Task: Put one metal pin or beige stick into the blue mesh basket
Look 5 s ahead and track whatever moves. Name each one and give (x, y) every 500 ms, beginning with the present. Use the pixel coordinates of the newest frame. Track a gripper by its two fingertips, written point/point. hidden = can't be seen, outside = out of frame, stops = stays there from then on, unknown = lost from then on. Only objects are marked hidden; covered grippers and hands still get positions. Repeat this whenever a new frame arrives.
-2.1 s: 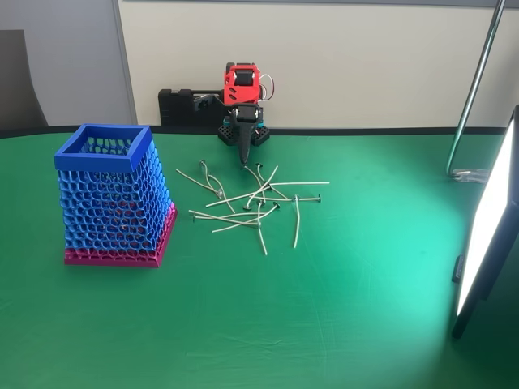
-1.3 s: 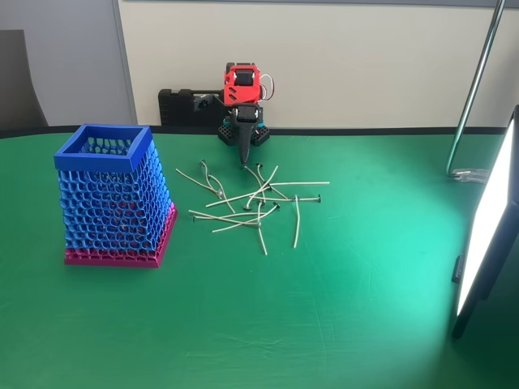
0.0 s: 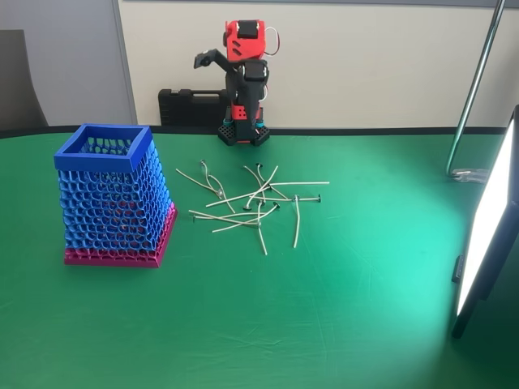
gripper: (253, 128)/(253, 128) (263, 147)/(264, 147) (284, 165)/(288, 165) (297, 177)/(299, 178) (298, 183)/(300, 186) (298, 189)/(299, 192) (296, 192)/(296, 195) (296, 192)/(297, 195) (295, 194)/(296, 197) stops

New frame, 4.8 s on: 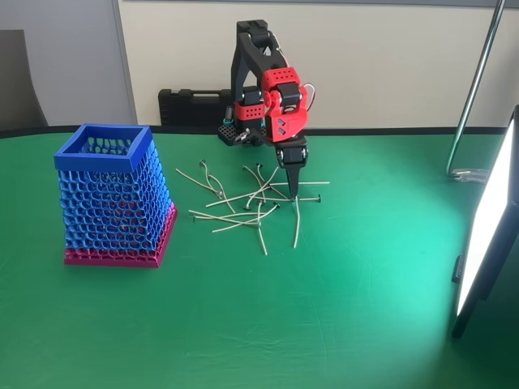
beige stick with metal tab: (298, 220) (295, 215) (294, 216) (289, 185) (266, 125) (214, 64) (152, 51) (113, 62) (90, 90) (81, 115) (81, 139)
gripper: (293, 196)/(294, 199) (293, 196)/(293, 196) (291, 196)/(291, 197) (287, 178)/(287, 178) (269, 122)/(269, 122) (222, 75)/(222, 74) (174, 71)/(174, 70) (125, 87)/(125, 86) (112, 111)/(111, 109) (108, 117)/(107, 115) (104, 117)/(92, 101)

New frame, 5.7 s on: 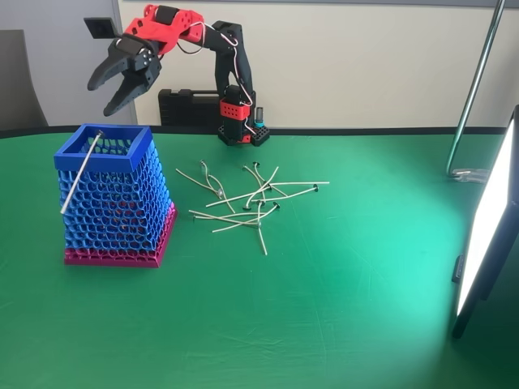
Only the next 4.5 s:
beige stick with metal tab: (81, 172) (84, 171) (88, 171) (90, 169) (90, 169) (90, 169) (90, 169) (102, 188) (115, 211) (115, 214)
gripper: (103, 113)/(85, 88) (172, 107)/(169, 102) (230, 111)/(230, 109) (244, 123)/(244, 123) (244, 141)/(244, 140) (241, 163)/(241, 162) stops

